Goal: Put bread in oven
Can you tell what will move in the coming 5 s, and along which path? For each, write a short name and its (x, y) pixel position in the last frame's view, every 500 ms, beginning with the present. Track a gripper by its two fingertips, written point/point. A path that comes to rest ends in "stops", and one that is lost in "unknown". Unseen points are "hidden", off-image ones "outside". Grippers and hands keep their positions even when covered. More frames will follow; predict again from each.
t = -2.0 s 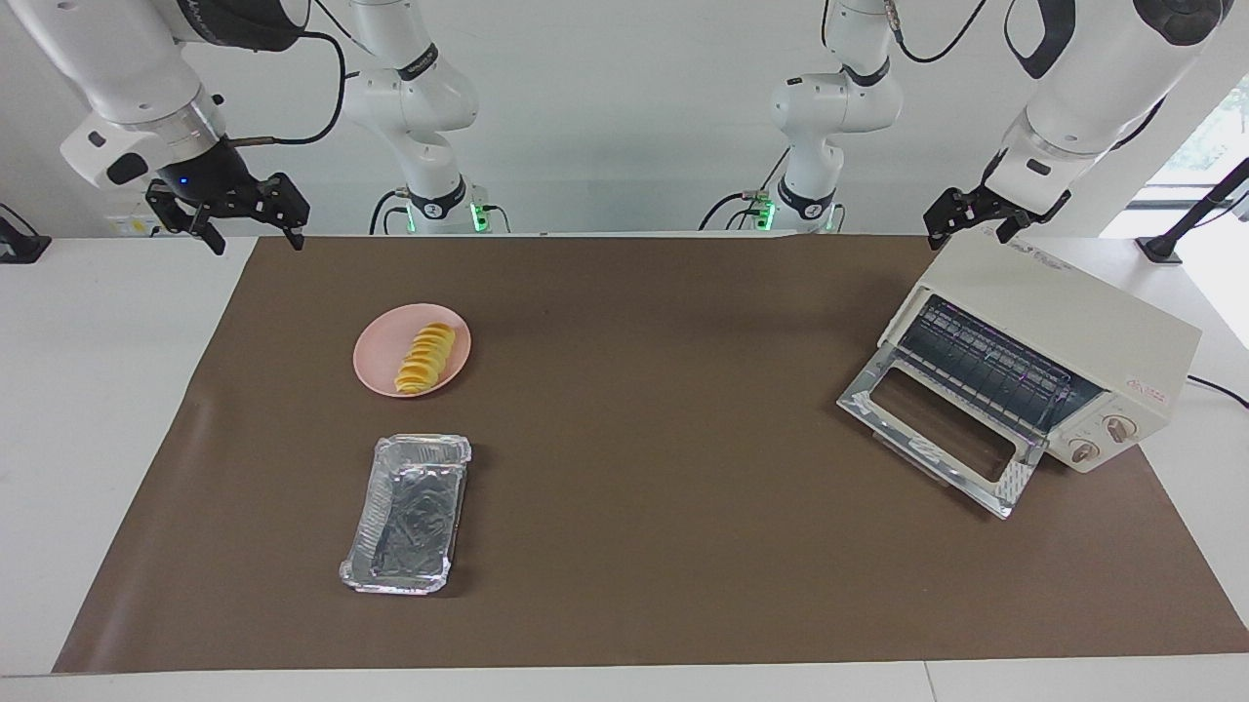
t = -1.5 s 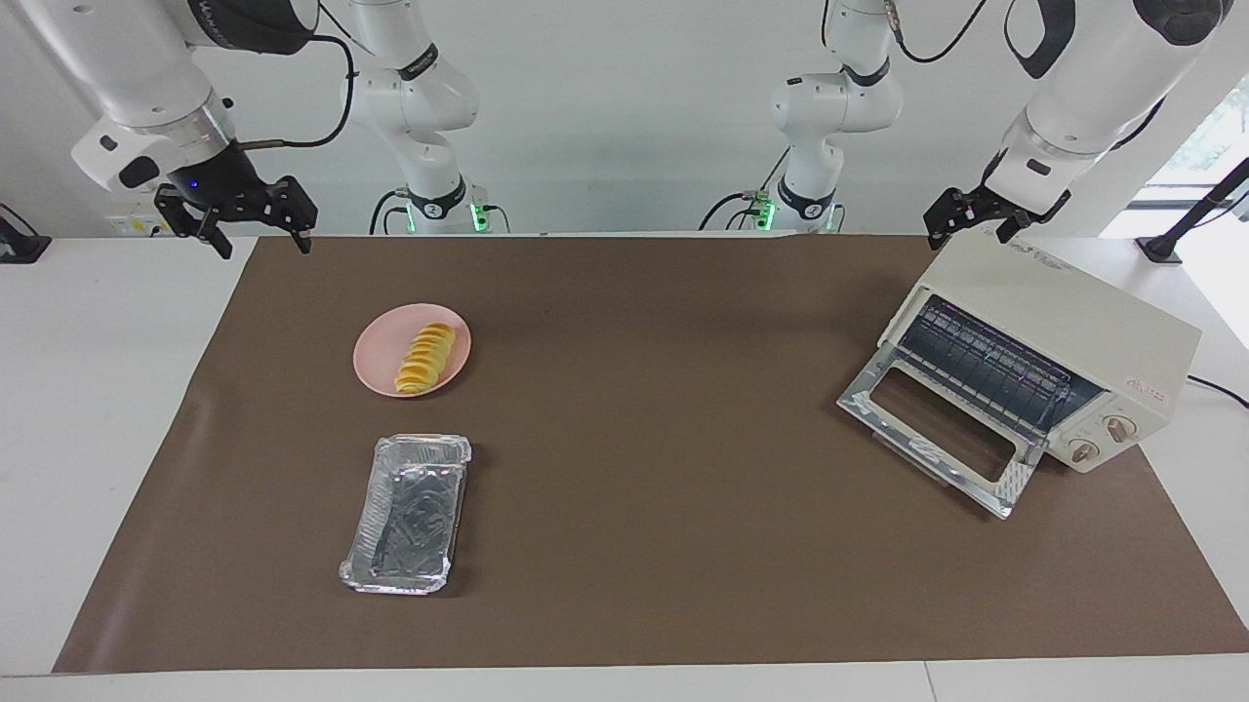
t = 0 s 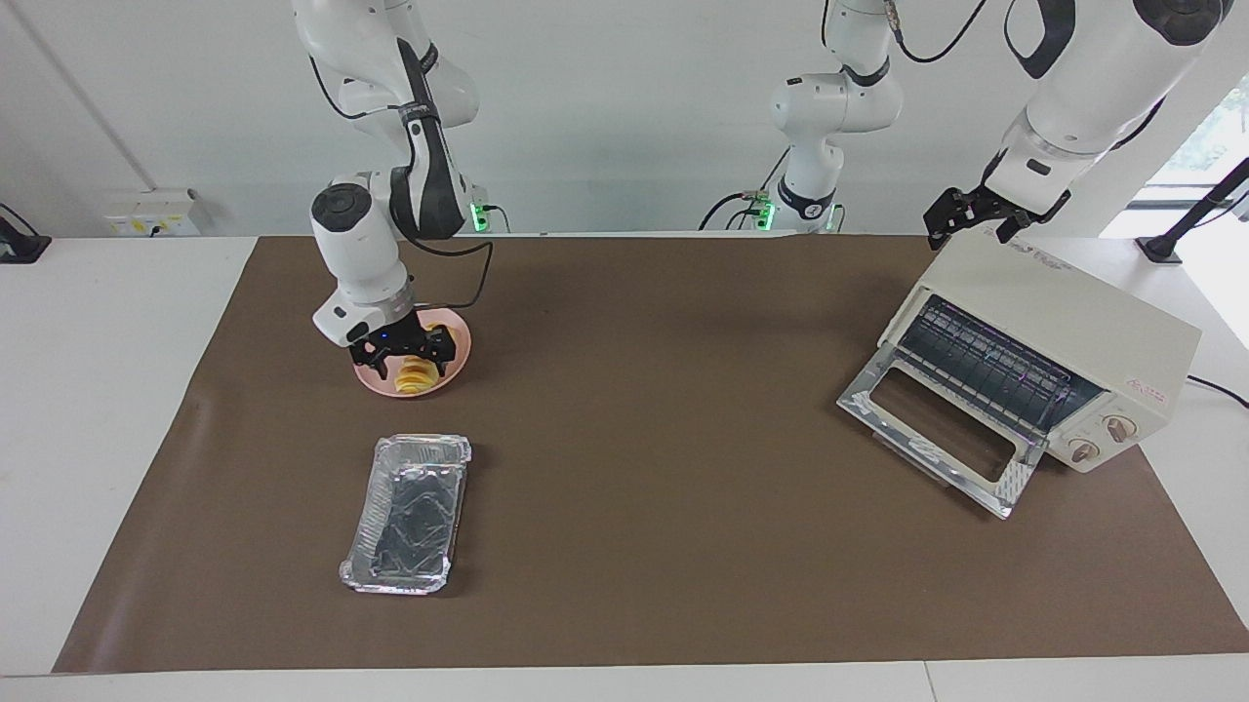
yellow bread loaf: (425, 357) (425, 357) (425, 358) (422, 358) (414, 365) (404, 417) (408, 482) (408, 503) (410, 510) (408, 522) (408, 523)
robot's right gripper: (386, 376)/(439, 374) (392, 374)/(445, 369) (409, 376)/(431, 374) (421, 377)/(430, 376) (400, 375)/(410, 374) (383, 422)/(394, 421) (394, 501)/(405, 500) (391, 521)/(401, 520) (392, 526)/(406, 525) (365, 524)/(425, 520) (313, 530)/(379, 525)

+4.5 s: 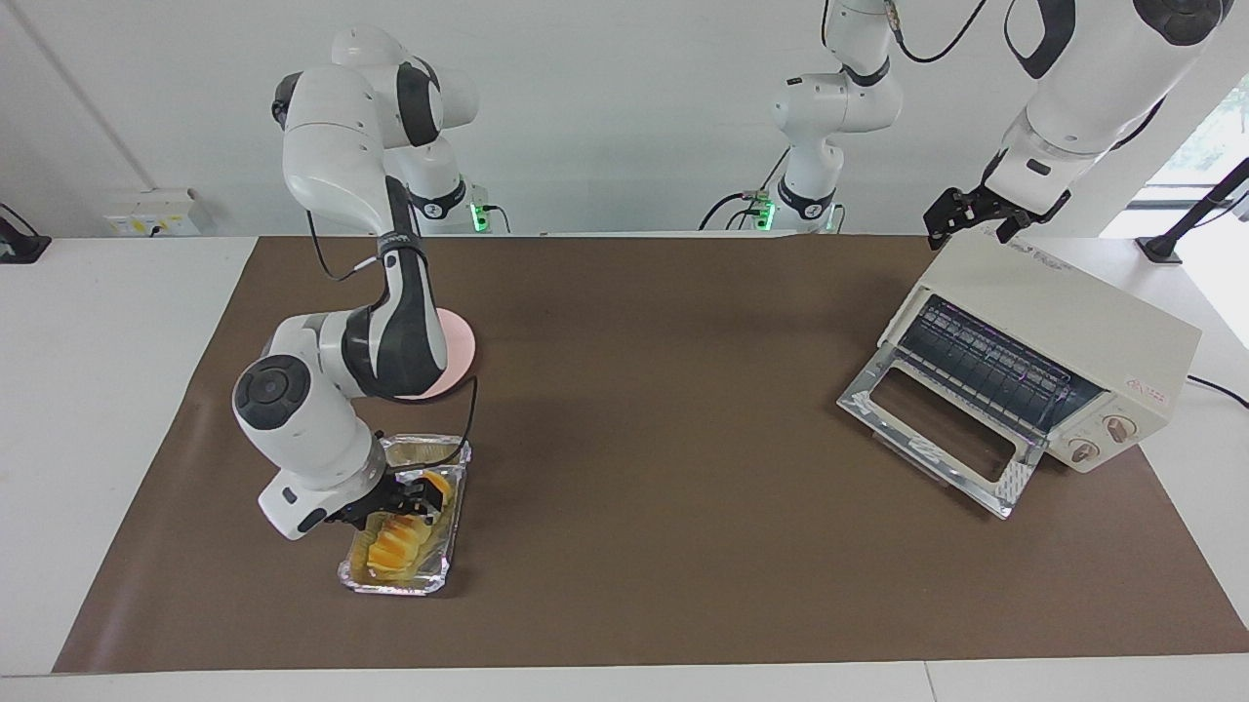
yellow bread loaf: (408, 523) (408, 523) (409, 523) (411, 524) (415, 514) (465, 487) (590, 448) (658, 435) (669, 436) stops
aluminium foil tray: (408, 513) (408, 513) (408, 513) (410, 514) (417, 505) (469, 477) (595, 436) (665, 425) (676, 425) stops
robot's right gripper: (365, 524)/(425, 520) (313, 530)/(379, 526) (319, 539)/(380, 535) (358, 537)/(371, 536) (364, 534)/(365, 534) (401, 495)/(402, 495) (556, 454)/(557, 454) (624, 447)/(624, 447) (632, 449)/(633, 449) (628, 444)/(651, 443) (596, 424)/(653, 425)

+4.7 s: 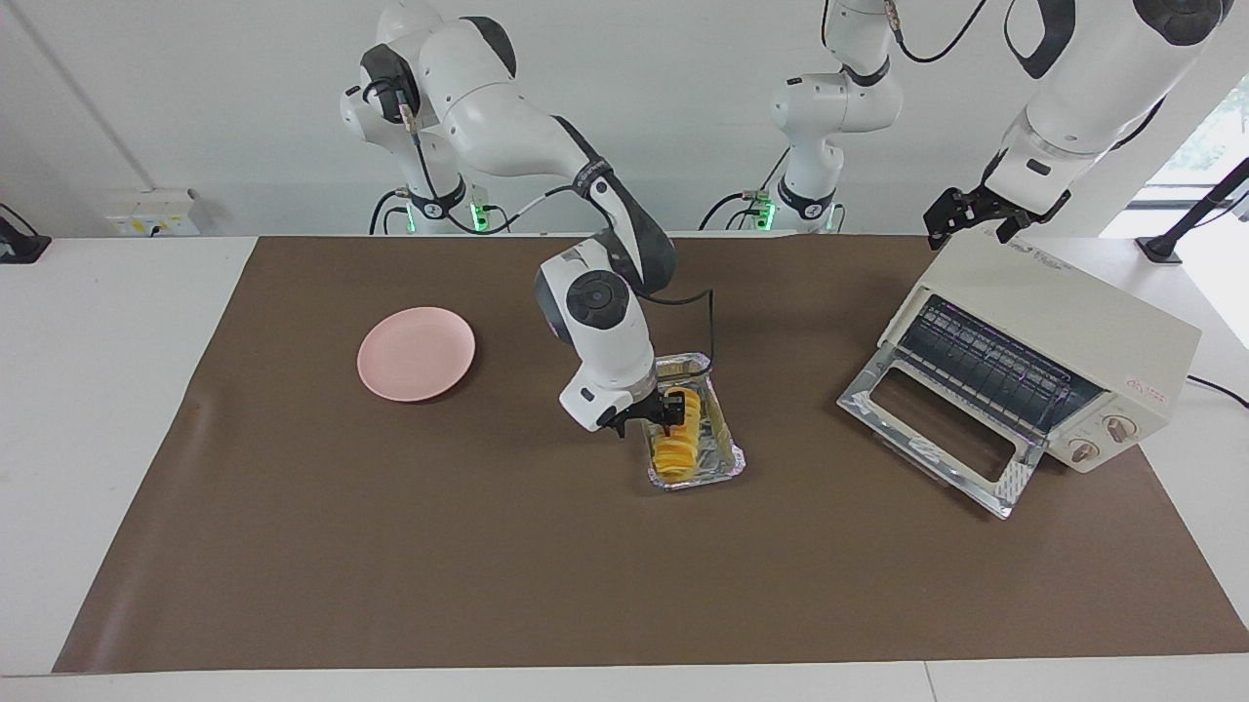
robot's left gripper: (938, 244)/(1002, 237) (938, 244)/(1002, 237) (938, 244)/(1002, 237) (927, 243)/(992, 237) (878, 253)/(944, 249) (709, 342)/(768, 328) (625, 411)/(679, 395) (605, 429)/(656, 416) (618, 435)/(650, 426) (630, 432)/(642, 429) (638, 433)/(639, 432)
robot's right gripper: (623, 434)/(663, 433) (565, 426)/(623, 429) (394, 439)/(458, 440) (244, 394)/(315, 389) (203, 312)/(279, 305) (221, 268)/(296, 263) (212, 261)/(287, 257) (217, 263)/(291, 258) stops

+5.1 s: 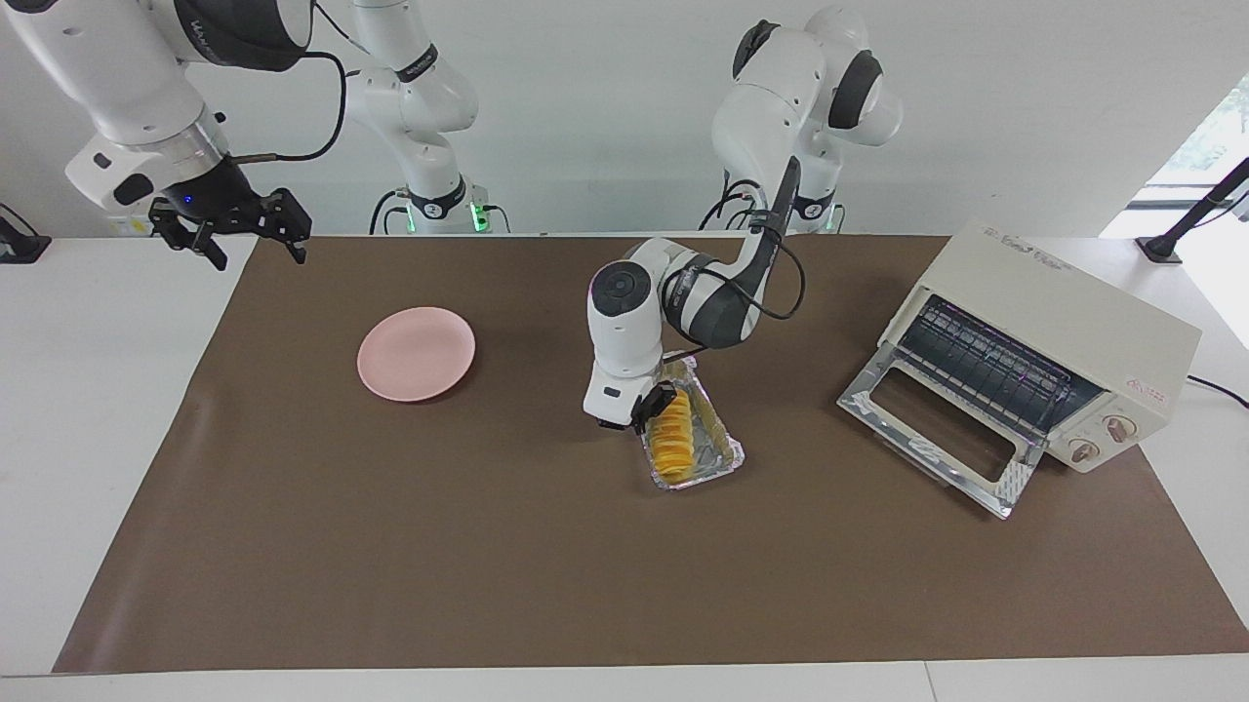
yellow bread loaf: (671, 431) (733, 432) (838, 419) (947, 401) (989, 390) (995, 383) (983, 378) (982, 377) (995, 374) stops
aluminium foil tray: (679, 419) (741, 422) (843, 410) (951, 394) (992, 387) (998, 380) (986, 375) (985, 372) (998, 371) stops
robot's left gripper: (638, 433)/(639, 433) (684, 446)/(685, 445) (803, 423)/(803, 422) (921, 417)/(922, 417) (962, 408)/(963, 408) (970, 401)/(971, 400) (955, 393)/(956, 393) (966, 394)/(967, 394) (972, 391)/(973, 390) (969, 389)/(973, 385) (961, 408)/(995, 372)

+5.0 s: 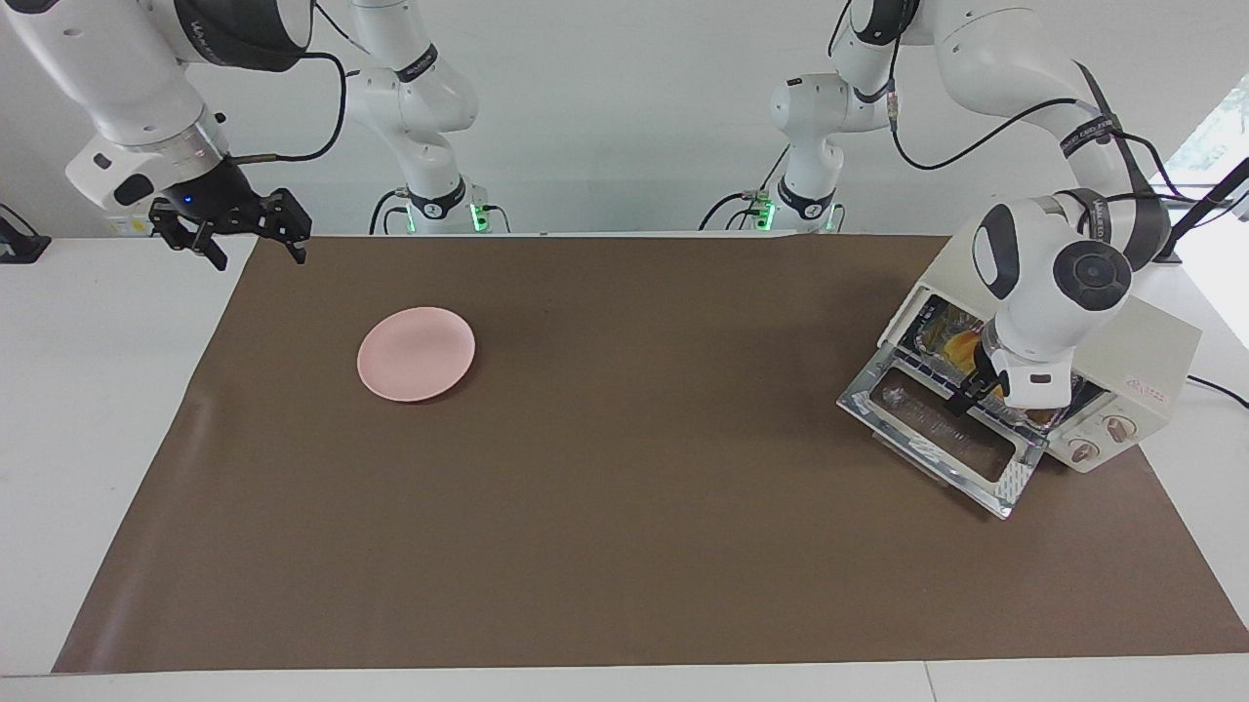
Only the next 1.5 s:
robot's left gripper: (960, 409)/(996, 372) (979, 402)/(1026, 368) (957, 283)/(1019, 266) (926, 277)/(990, 273)

